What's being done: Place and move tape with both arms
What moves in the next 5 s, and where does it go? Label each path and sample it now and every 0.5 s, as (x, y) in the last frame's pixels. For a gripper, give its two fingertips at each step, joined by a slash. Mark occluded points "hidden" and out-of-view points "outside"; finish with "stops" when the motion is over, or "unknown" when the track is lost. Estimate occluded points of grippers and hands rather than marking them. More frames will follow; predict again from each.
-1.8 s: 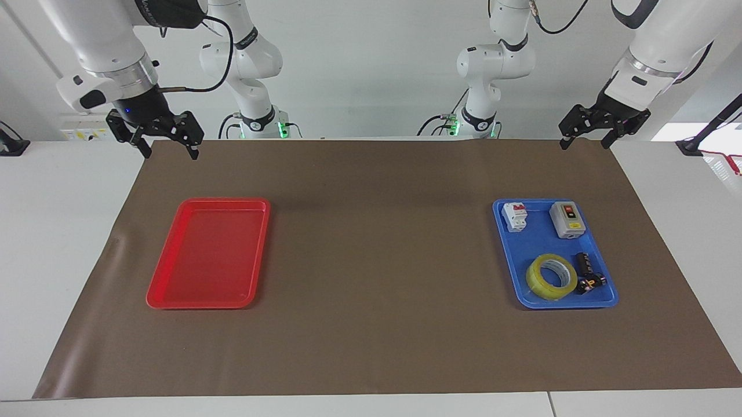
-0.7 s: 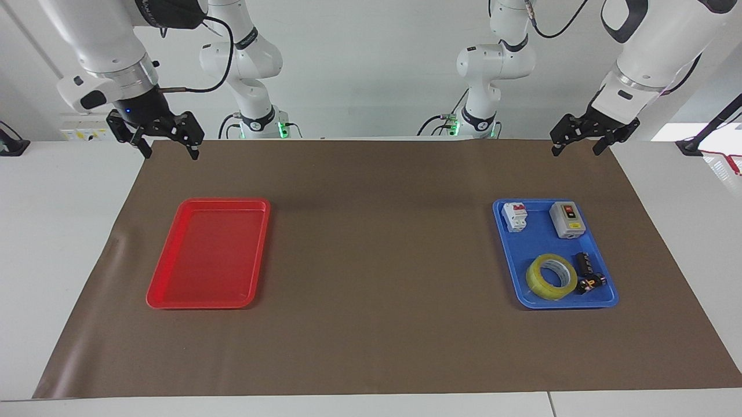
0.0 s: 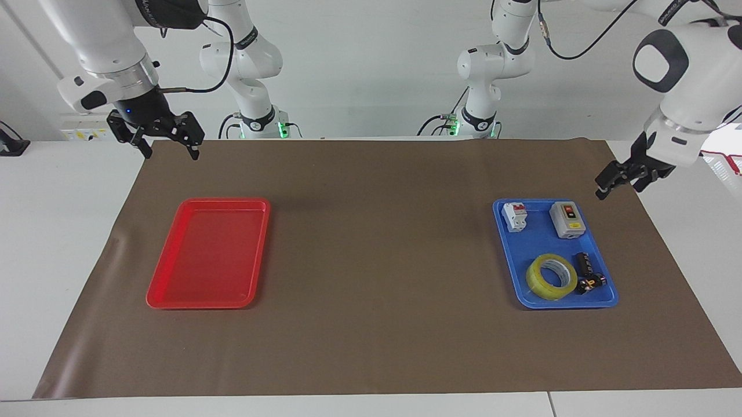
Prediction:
yellow tape roll: (552, 277) (552, 277) (552, 277) (552, 277) (550, 276) (546, 272) (509, 262) (439, 253) (400, 253) (389, 254) (386, 253)
robot's left gripper: (603, 194)/(638, 187) (575, 247)/(603, 237) (552, 260)/(569, 251) (554, 266)/(570, 258) (556, 273)/(568, 266) (558, 270)/(563, 267) (533, 255)/(539, 252) (447, 247)/(454, 244) (410, 252)/(416, 250) (401, 251)/(408, 249) (397, 250)/(403, 248)

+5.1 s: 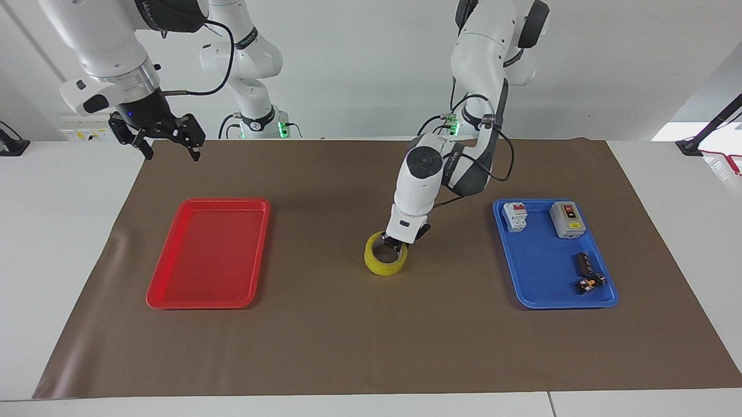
yellow tape roll: (385, 253) (385, 253) (385, 253) (385, 253) (385, 253) (385, 253) (385, 253) (385, 253) (383, 252) (359, 247) (272, 244)
robot's left gripper: (396, 250)/(403, 248) (397, 246)/(424, 235) (474, 236)/(502, 222) (560, 203)/(593, 196) (559, 162)/(596, 160) (559, 161)/(595, 159) (558, 156)/(596, 156) stops
robot's right gripper: (151, 156)/(195, 158) (151, 156)/(195, 158) (152, 156)/(195, 158) (166, 165)/(209, 165) (271, 212)/(311, 212) (329, 242)/(365, 242) (348, 258)/(381, 255) (348, 259)/(379, 254) (354, 260)/(371, 256) (351, 254)/(359, 252) (240, 247)/(249, 246)

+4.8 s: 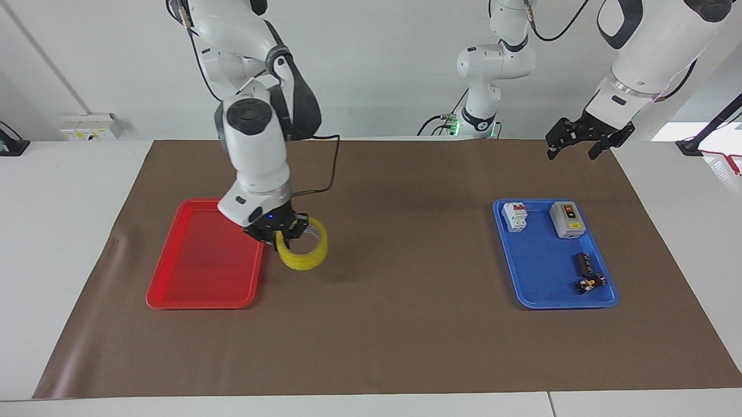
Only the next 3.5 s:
yellow tape roll: (301, 243) (214, 244) (209, 243) (213, 244) stops
robot's right gripper: (285, 249)/(294, 248) (193, 250)/(201, 249) (186, 249)/(194, 248) (192, 251)/(200, 249) (184, 251)/(205, 247) (138, 206)/(178, 210) (156, 140)/(197, 147) (164, 136)/(206, 141)

